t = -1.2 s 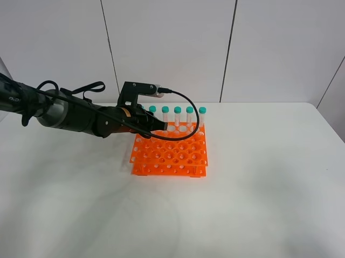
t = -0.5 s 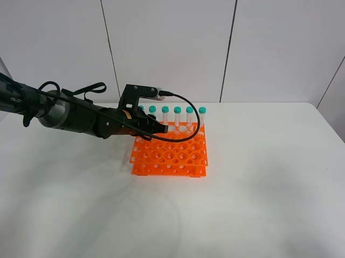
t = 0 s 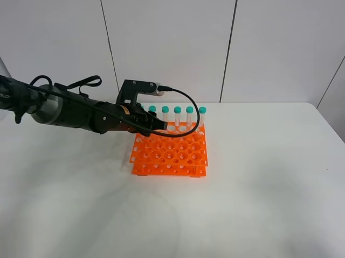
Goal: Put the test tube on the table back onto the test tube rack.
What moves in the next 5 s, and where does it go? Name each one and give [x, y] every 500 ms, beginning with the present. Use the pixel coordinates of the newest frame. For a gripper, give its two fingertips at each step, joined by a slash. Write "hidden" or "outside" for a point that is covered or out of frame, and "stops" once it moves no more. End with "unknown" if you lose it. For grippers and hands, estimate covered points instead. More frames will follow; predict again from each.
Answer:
black robot gripper: [166, 127]/[164, 122] [163, 120]/[161, 115] [122, 99]/[122, 94] [96, 104]/[96, 99] [79, 108]/[79, 102] [22, 108]/[23, 100] outside outside outside outside outside

